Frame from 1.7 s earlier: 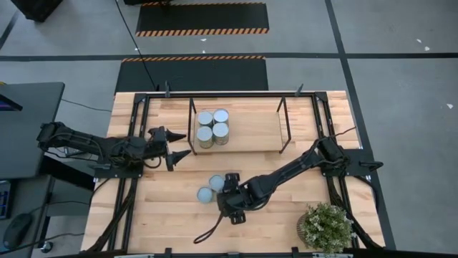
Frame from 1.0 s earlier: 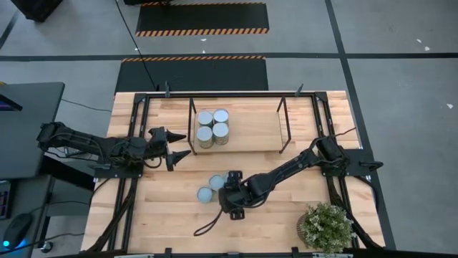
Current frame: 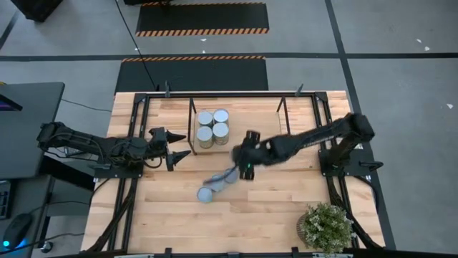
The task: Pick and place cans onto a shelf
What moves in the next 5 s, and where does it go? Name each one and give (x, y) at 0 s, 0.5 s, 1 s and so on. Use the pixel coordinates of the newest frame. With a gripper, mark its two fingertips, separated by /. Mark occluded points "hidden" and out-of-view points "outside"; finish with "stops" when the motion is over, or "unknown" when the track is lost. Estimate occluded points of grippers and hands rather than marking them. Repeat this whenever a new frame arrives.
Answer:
robot's left gripper: (186, 137)/(191, 151) (186, 137)/(191, 151) (186, 137)/(191, 151) (186, 137)/(191, 151) (186, 138)/(191, 151) (186, 138)/(191, 152) (190, 149)/(192, 164) (193, 152)/(192, 169) (184, 148)/(184, 165) (182, 149)/(180, 168) (179, 150)/(177, 169)
robot's right gripper: (237, 162)/(240, 148) (239, 131)/(243, 119) (236, 135)/(240, 123) (240, 133)/(245, 117) (243, 128)/(250, 114) (244, 135)/(249, 120) (229, 178)/(231, 159) (212, 204)/(208, 183) (202, 206)/(196, 188) stops

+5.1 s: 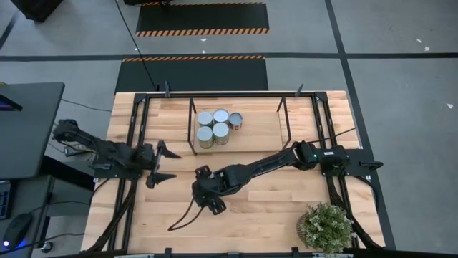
short can with green label: hidden hidden (205, 195) (207, 197) (209, 201) (214, 204) (227, 191) (242, 156) (245, 150) (250, 148) (250, 149)
robot's left gripper: (181, 157)/(177, 175) (187, 161)/(184, 177) (193, 181)/(189, 199) (202, 189)/(200, 207) (211, 194)/(212, 212) (213, 199)/(215, 213) (232, 181)/(235, 197) (243, 147)/(247, 162) (246, 143)/(251, 157) (250, 140)/(255, 155) (251, 141)/(256, 155)
robot's right gripper: (205, 203)/(198, 186) (227, 185)/(224, 165) (242, 177)/(242, 158) (246, 176)/(246, 157) (246, 178)/(247, 159) (248, 179)/(248, 160) (254, 175)/(254, 156) (254, 166)/(256, 149) (257, 163)/(259, 144) (253, 160)/(257, 141) (248, 160)/(251, 141)

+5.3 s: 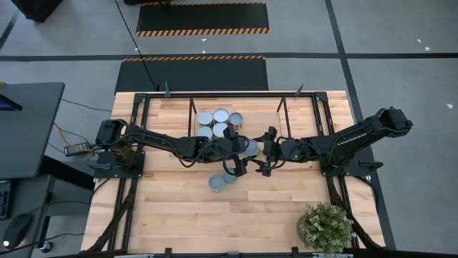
short can with green label: (250, 148) (250, 149) (251, 150) (252, 150) (251, 148) (249, 146) (244, 142) (238, 137) (241, 136) (244, 137) (248, 140)
robot's left gripper: (251, 142)/(255, 156) (252, 143)/(256, 159) (253, 142)/(256, 159) (256, 140)/(259, 156) (250, 140)/(253, 157) (231, 147)/(231, 165) (224, 159)/(223, 176) (209, 160)/(208, 177) (209, 163)/(207, 180) stops
robot's right gripper: (247, 158)/(250, 140) (247, 157)/(250, 142) (248, 158)/(251, 143) (249, 158)/(251, 143) (249, 157)/(252, 142) (247, 154)/(250, 140) (237, 147)/(241, 134) (236, 144)/(241, 132) (239, 148)/(244, 133) (240, 147)/(243, 131) (252, 148)/(255, 131)

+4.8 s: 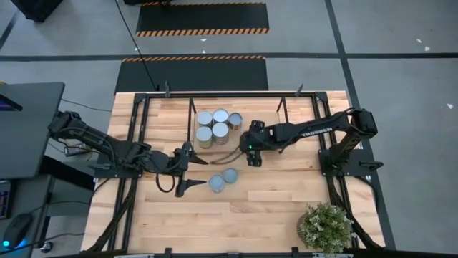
short can with green label: (248, 141) (249, 138) (250, 131) (246, 134) (242, 136) (238, 138) stops
robot's left gripper: (208, 164)/(207, 181) (208, 162)/(207, 179) (208, 162)/(207, 179) (208, 162)/(207, 179) (208, 162)/(207, 179) (208, 162)/(207, 179) (207, 162)/(206, 180) (207, 162)/(206, 180) (207, 163)/(206, 180) (195, 168)/(196, 184) (191, 168)/(193, 185)
robot's right gripper: (246, 153)/(248, 135) (253, 142)/(258, 125) (258, 130)/(261, 114) (252, 125)/(254, 108) (249, 130)/(249, 113) (245, 134)/(245, 117) (247, 144)/(247, 127) (246, 134)/(247, 117) (244, 156)/(243, 138) (237, 180)/(235, 161) (230, 191)/(228, 172)

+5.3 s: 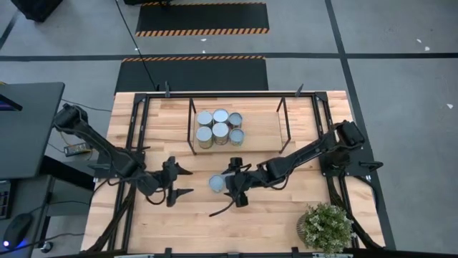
short silver-topped can: (217, 183) (217, 183) (217, 183) (217, 183) (221, 179) (231, 167) (246, 148) (255, 136) stops
robot's right gripper: (225, 193)/(222, 174) (215, 195)/(211, 174) (214, 193)/(209, 173) (216, 194)/(210, 175) (215, 191)/(211, 176) (228, 173)/(228, 157) (248, 150)/(253, 137) (246, 139)/(252, 128) (245, 141)/(251, 128) (245, 140)/(252, 124) (244, 155)/(248, 137)

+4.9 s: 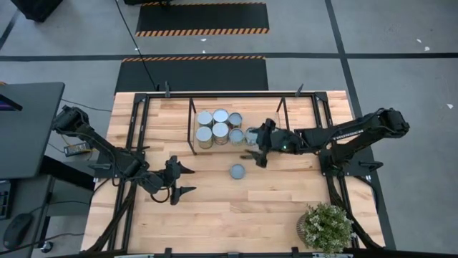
short silver-topped can: (237, 171) (237, 171) hidden hidden hidden hidden hidden hidden hidden hidden (268, 141)
robot's right gripper: (245, 149)/(249, 132) (242, 178)/(243, 160) (236, 187)/(231, 168) (237, 182)/(232, 165) (240, 179)/(237, 165) (256, 175)/(254, 160) (263, 159)/(263, 145) (265, 151)/(266, 138) (266, 149)/(268, 133) (263, 142)/(266, 125) (265, 143)/(269, 126)

